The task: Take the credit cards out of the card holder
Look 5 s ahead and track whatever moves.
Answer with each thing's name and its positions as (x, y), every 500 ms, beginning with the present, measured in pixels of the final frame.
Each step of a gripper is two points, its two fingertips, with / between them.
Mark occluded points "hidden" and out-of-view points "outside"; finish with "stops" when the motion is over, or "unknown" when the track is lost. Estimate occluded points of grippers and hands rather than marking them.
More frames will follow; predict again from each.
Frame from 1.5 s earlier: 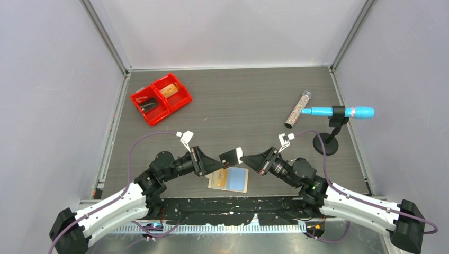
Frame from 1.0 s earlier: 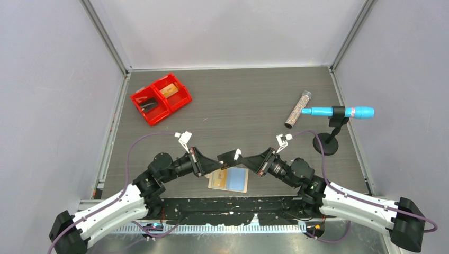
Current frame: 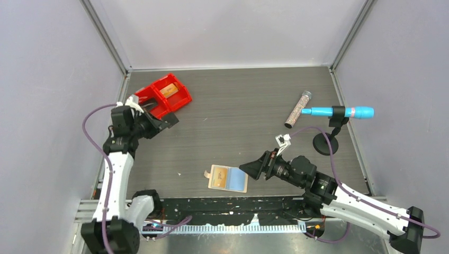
black credit card: (170, 120) (161, 114) (152, 107) (147, 104) stops
robot's left gripper: (167, 124)/(167, 124) (149, 111)/(149, 111) (144, 104)/(144, 104) (143, 100)/(143, 100) (144, 102)/(145, 101) (144, 100)/(145, 99) (143, 98)/(145, 97) (142, 97)/(144, 95) (142, 96)/(144, 94) (152, 91)/(154, 88) (188, 123)/(191, 122)
robot's right gripper: (240, 167)/(249, 164) (232, 164)/(245, 157) (231, 161)/(244, 153) (228, 158)/(242, 150) (227, 155)/(241, 147) (227, 154)/(242, 147) (227, 152)/(242, 145) (227, 152)/(242, 145) (227, 152)/(242, 145) (227, 151)/(242, 146) (229, 159)/(244, 156)

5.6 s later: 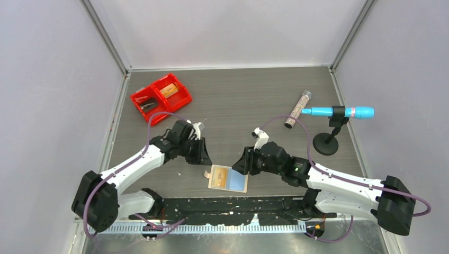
robot's left gripper: (208, 163)/(211, 163) (207, 167)/(210, 167) (207, 171)/(210, 171) (210, 174)/(212, 173) (208, 173)/(211, 173) (214, 170)/(216, 170) (213, 176)/(214, 176) stops
robot's right gripper: (233, 167)/(239, 166) (229, 170)/(234, 169) (227, 173)/(232, 172) (228, 174)/(232, 173) (229, 174)/(232, 174) (229, 174)/(232, 174) (228, 175)/(231, 175) stops

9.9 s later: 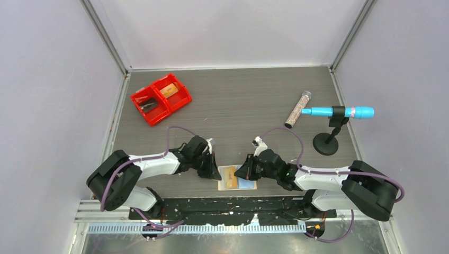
orange credit card: (231, 178) (230, 178) (232, 177) (237, 176) (242, 171) (242, 166) (240, 167) (238, 170) (235, 175) (233, 168) (234, 160)
robot's left gripper: (220, 178)/(221, 178) (221, 178)/(221, 178) (221, 178)/(221, 178) (221, 178)/(221, 178) (217, 177)/(219, 177) (228, 164)/(233, 163) (238, 163)/(238, 163) (235, 172)/(235, 172) (232, 177)/(232, 177) (224, 167)/(227, 169) (224, 156)/(227, 157)
robot's right gripper: (235, 174)/(236, 174) (234, 174)/(234, 174) (237, 174)/(237, 174) (242, 173)/(242, 173) (249, 167)/(249, 167) (247, 158)/(247, 158) (246, 159)/(247, 160) (244, 160)/(250, 155) (237, 169)/(240, 165) (237, 161)/(237, 161) (241, 149)/(241, 149)

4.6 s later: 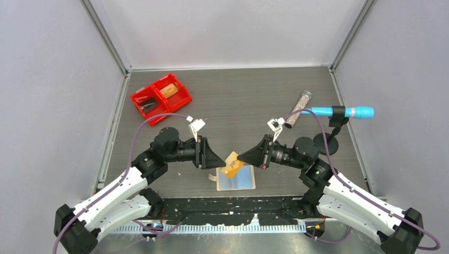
orange credit card: (233, 165) (235, 158) (236, 152) (222, 136) (186, 106) (164, 90) (163, 88) (168, 89) stops
robot's left gripper: (222, 161)/(226, 163) (226, 154)/(229, 155) (227, 151)/(228, 151) (220, 142)/(220, 142) (174, 107)/(175, 107) (161, 91)/(162, 90) (158, 88)/(159, 87) (164, 89)/(164, 89) (164, 86)/(165, 86) stops
robot's right gripper: (238, 156)/(238, 156) (242, 147)/(242, 147) (246, 143)/(246, 143) (249, 146)/(251, 146) (246, 151)/(251, 150) (245, 154)/(251, 152) (238, 153)/(248, 152) (233, 148)/(244, 148) (232, 147)/(243, 147) stops

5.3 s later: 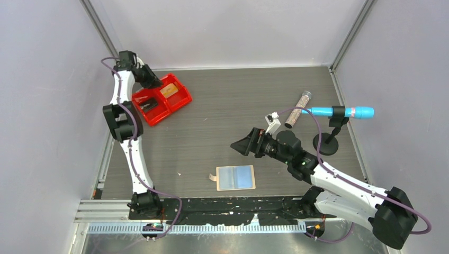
robot's left gripper: (161, 85)/(163, 83) (158, 80)/(160, 77) (168, 84)/(172, 82) (188, 117)/(197, 118) (187, 144)/(200, 145) (164, 148)/(182, 148) (153, 147)/(173, 147) (153, 147)/(173, 147) (153, 147)/(173, 147) (153, 147)/(173, 147) (164, 151)/(181, 151)
robot's right gripper: (232, 145)/(243, 146) (233, 147)/(246, 148) (242, 154)/(256, 152) (262, 141)/(279, 135) (265, 146)/(282, 143) (238, 173)/(255, 170) (213, 180)/(232, 175) (217, 183)/(235, 178) (219, 183)/(233, 179) (220, 181)/(229, 179) (218, 181)/(228, 179)

